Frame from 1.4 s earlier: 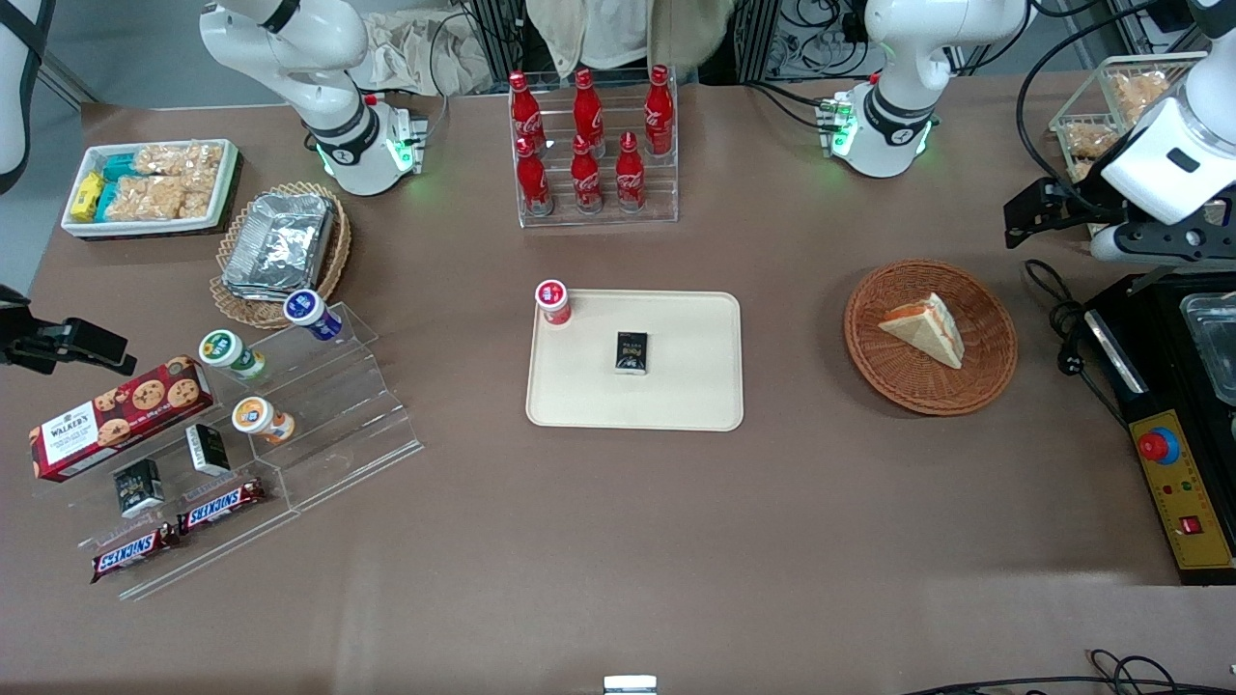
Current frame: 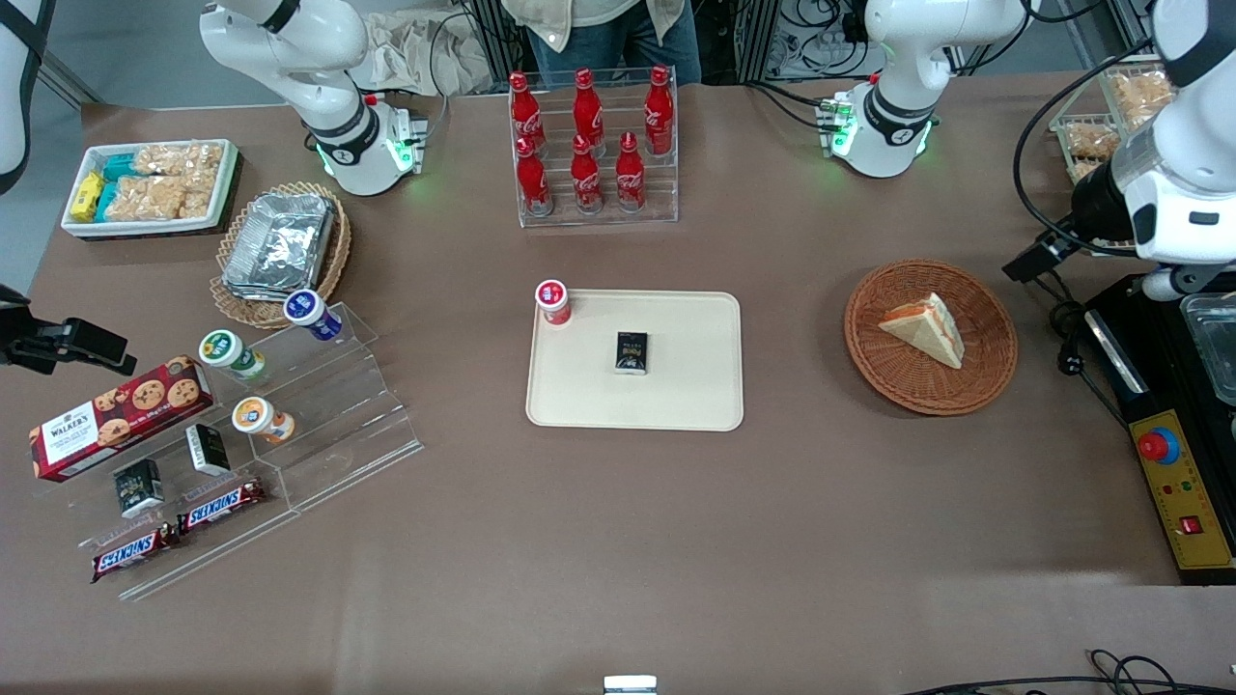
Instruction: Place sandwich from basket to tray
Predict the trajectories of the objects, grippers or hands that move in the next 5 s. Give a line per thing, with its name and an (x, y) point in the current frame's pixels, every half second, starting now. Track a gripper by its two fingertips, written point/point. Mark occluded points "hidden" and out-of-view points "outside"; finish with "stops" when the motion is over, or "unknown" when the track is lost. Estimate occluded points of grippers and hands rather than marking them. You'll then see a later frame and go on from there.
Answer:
triangular sandwich: (925, 328) (925, 328) (925, 328) (925, 328) (925, 328) (925, 328) (925, 329) (928, 324) (938, 301) (867, 308) (789, 318)
gripper: (1012, 276)/(1064, 232) (1005, 287)/(1044, 236) (976, 302)/(1008, 256) (953, 320)/(980, 275) (938, 331)/(963, 288) (925, 336)/(948, 294) (922, 331)/(935, 307) (924, 330)/(931, 319) (937, 287)/(946, 280) (864, 259)/(877, 258) (761, 269)/(773, 272)

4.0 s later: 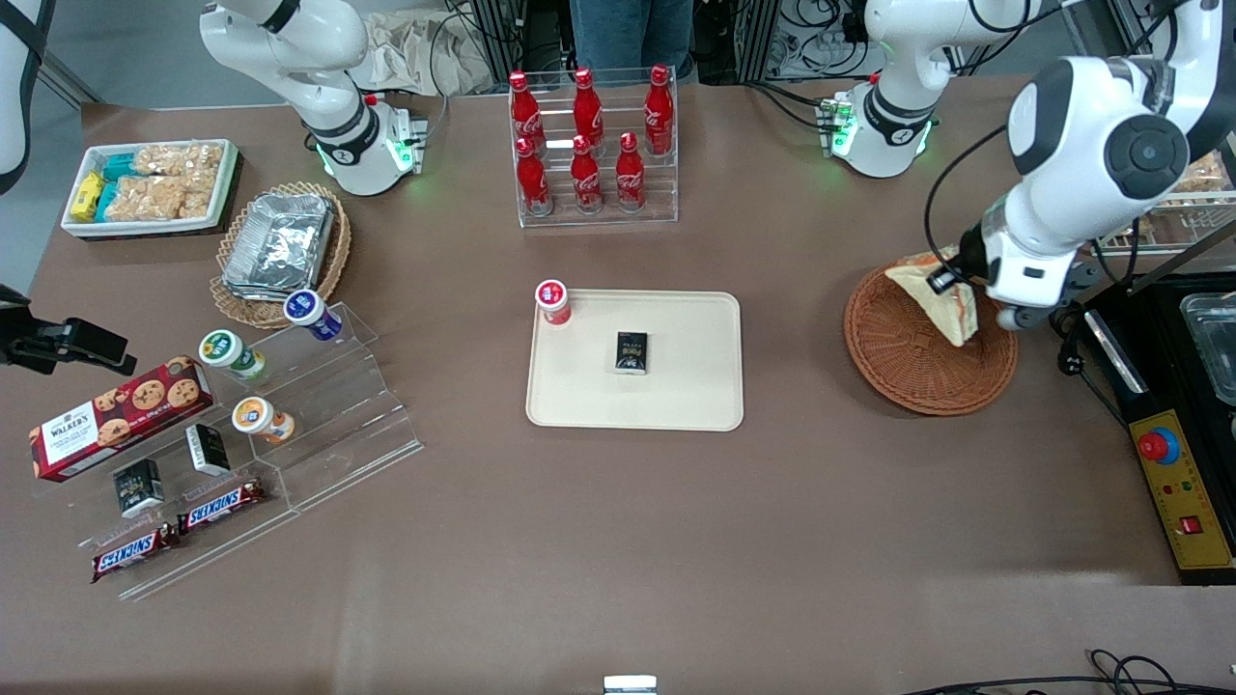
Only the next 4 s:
triangular sandwich: (939, 299) (860, 309) (782, 319) (732, 329) (723, 339) stops
gripper: (934, 285)/(944, 278) (856, 257)/(869, 257) (756, 274)/(767, 276) (733, 311)/(743, 312) (718, 321)/(728, 321) (707, 326)/(743, 328) (722, 333)/(784, 328) (893, 329)/(969, 323) (991, 278)/(1071, 270)

